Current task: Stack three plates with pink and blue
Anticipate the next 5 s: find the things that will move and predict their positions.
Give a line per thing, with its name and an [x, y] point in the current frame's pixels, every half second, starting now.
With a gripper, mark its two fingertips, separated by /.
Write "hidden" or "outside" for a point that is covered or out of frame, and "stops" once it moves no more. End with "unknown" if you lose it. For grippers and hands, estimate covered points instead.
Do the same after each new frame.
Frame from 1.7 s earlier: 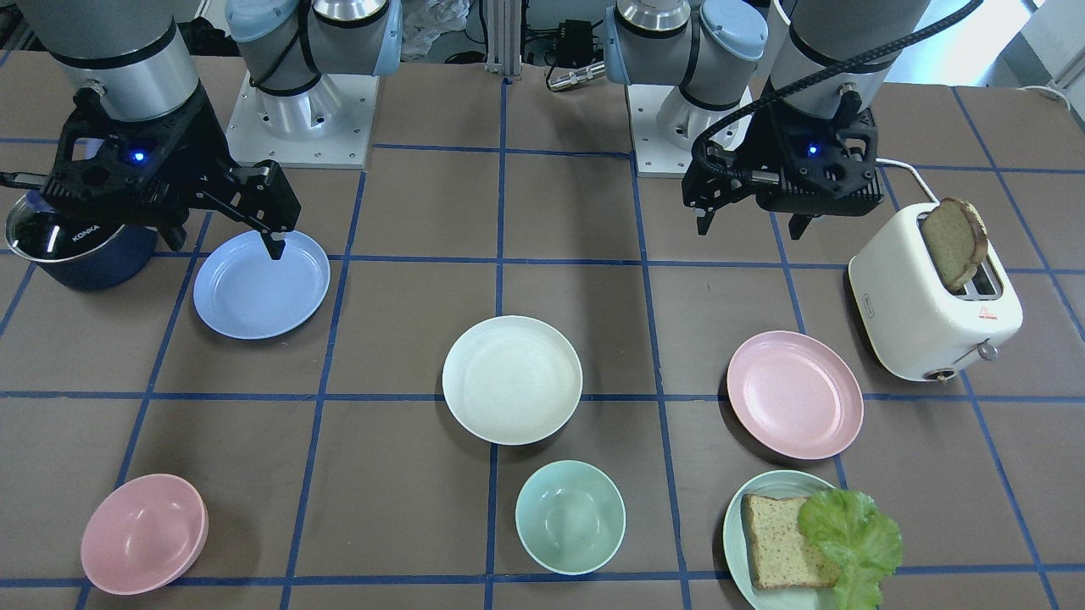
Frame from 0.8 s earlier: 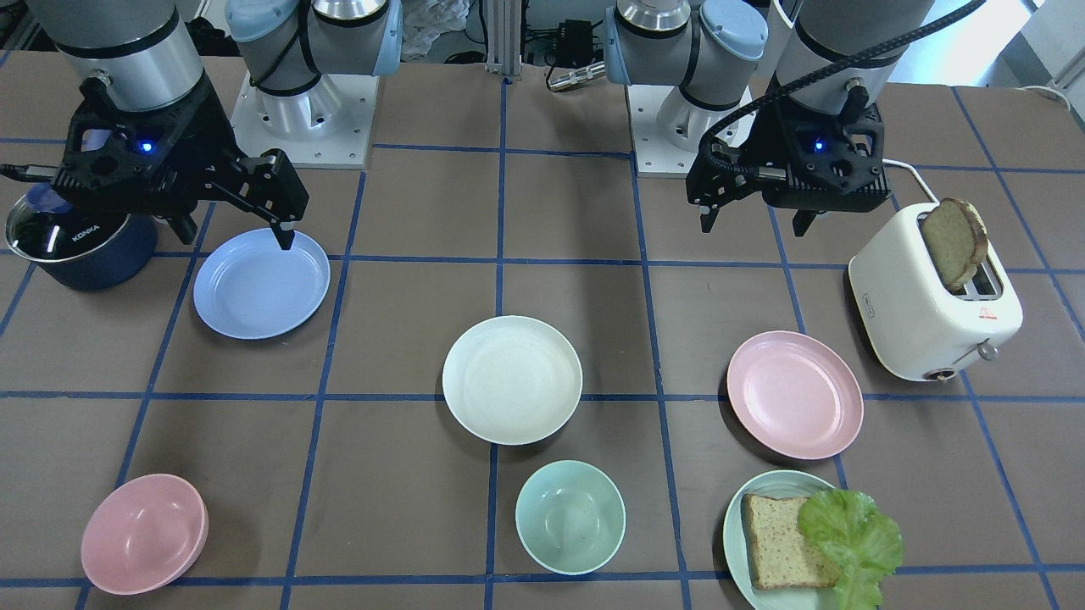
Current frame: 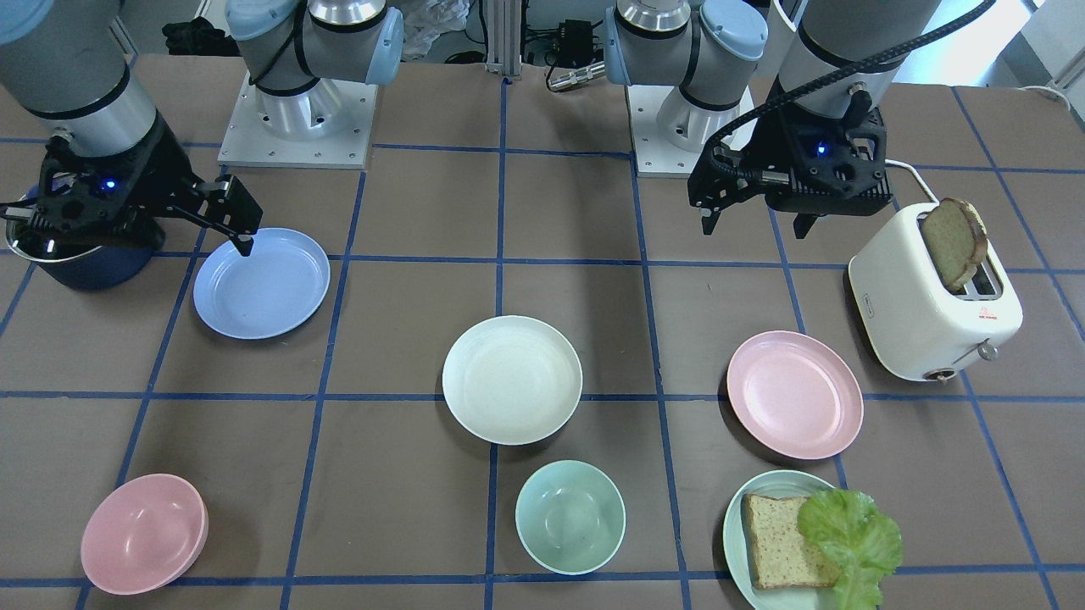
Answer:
robot's left gripper: [793, 232]/[709, 229] [794, 233]/[711, 230] [782, 236]/[700, 233] [783, 235]/[701, 232] [783, 235]/[701, 231] [783, 234]/[701, 231] [783, 233]/[701, 230] [784, 233]/[702, 230] [784, 233]/[701, 230] [779, 236]/[698, 233] [775, 251]/[696, 248]
robot's right gripper: [246, 250]/[166, 245] [202, 273]/[130, 270] [212, 283]/[147, 280] [225, 276]/[166, 273] [232, 278]/[176, 275] [228, 281]/[178, 277] [219, 281]/[183, 277] [212, 280]/[197, 278] [205, 280]/[202, 280] [199, 279]/[196, 279] [183, 275]/[180, 275]

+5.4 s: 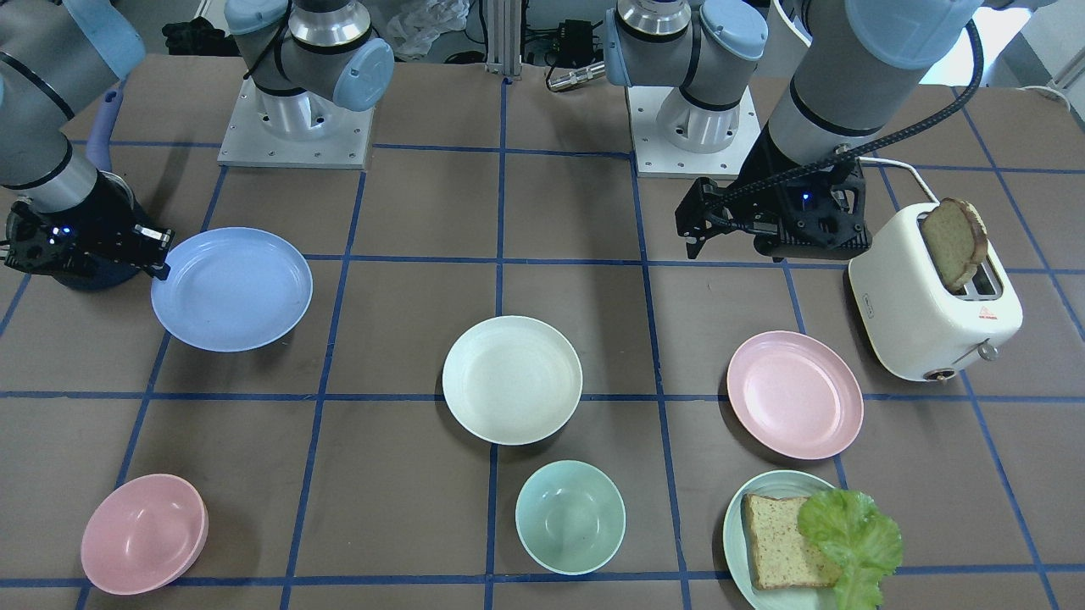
pink plate: [795, 395] [795, 395] [795, 395] [795, 395] [794, 398] [793, 404] [783, 405] [720, 381] [639, 367] [537, 366] [515, 371]
robot's left gripper: [771, 255]/[693, 252] [779, 263]/[704, 262] [766, 301]/[697, 298] [755, 345]/[692, 338] [753, 382]/[698, 373] [737, 395]/[707, 390] [726, 395]/[722, 394] [677, 378]/[674, 378] [565, 351]/[562, 351] [461, 358]/[458, 358] [455, 354]/[445, 355]
robot's right gripper: [166, 274]/[163, 274] [154, 278]/[151, 278] [145, 278]/[141, 278] [151, 282]/[147, 282] stops

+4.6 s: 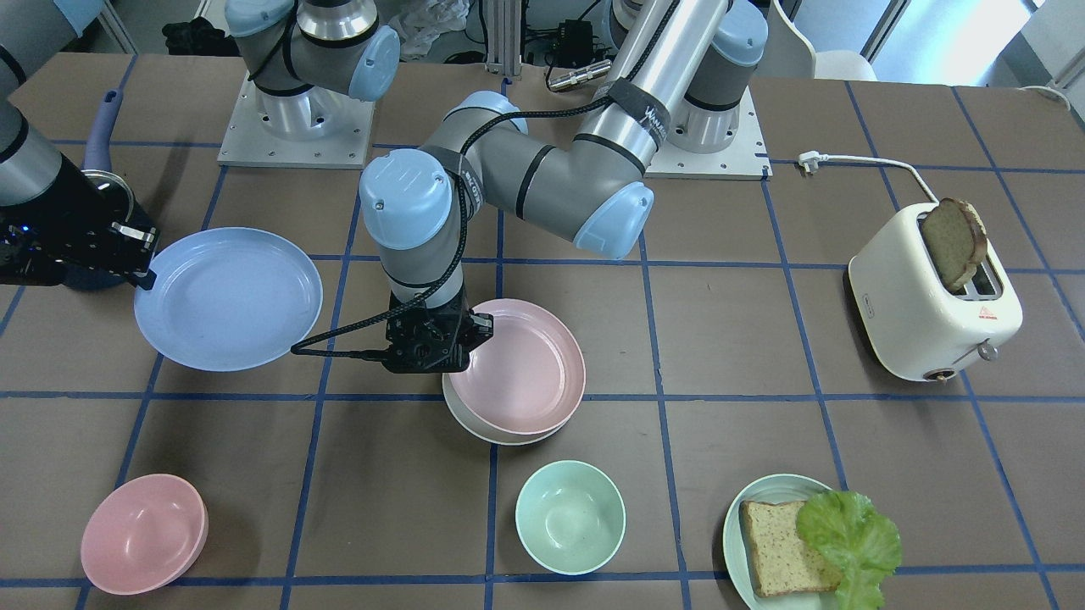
blue plate: [229, 298] [232, 299] [265, 310] [359, 343] [454, 375] [482, 381] [494, 381] [507, 381] stops
robot's left gripper: [453, 360]/[450, 360] [466, 352]/[439, 352] [525, 319]/[456, 314] [595, 273]/[519, 261] [682, 218]/[601, 211] [726, 197]/[645, 194] stops
robot's right gripper: [152, 283]/[148, 283] [152, 283]/[148, 283] [181, 285]/[178, 284] [291, 306]/[288, 306] [389, 344]/[386, 344] [432, 357]/[430, 356] [439, 356]/[436, 355] [446, 350]/[443, 349] [446, 339]/[443, 339] stops

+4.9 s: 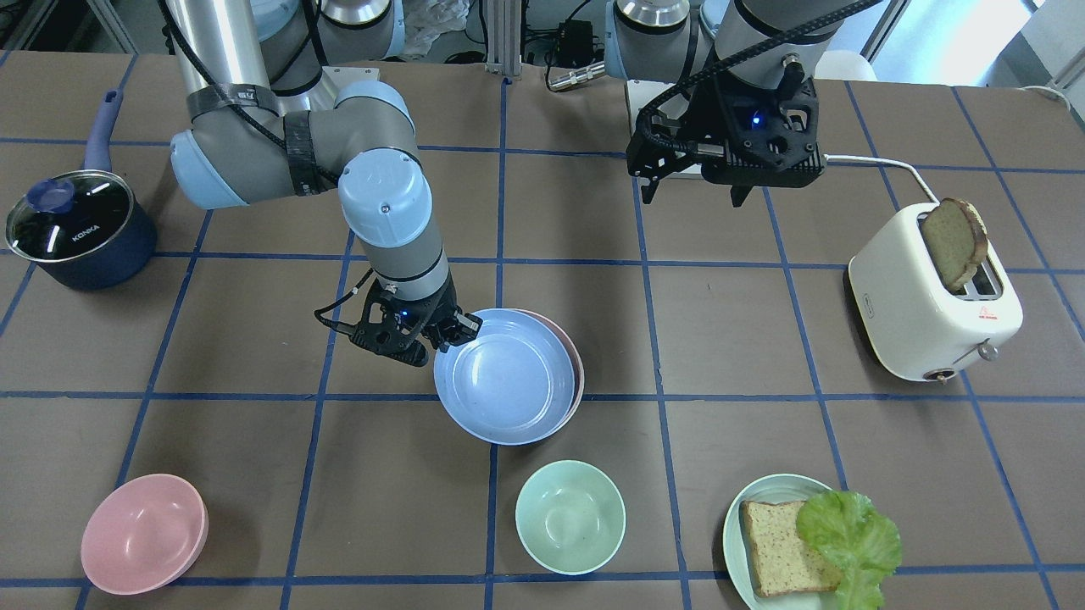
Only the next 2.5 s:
robot's right gripper: [444, 344]/[441, 342] [454, 356]/[411, 341] [377, 371]/[307, 353] [279, 341]/[193, 328] [272, 252]/[182, 244] [267, 239]/[175, 233]

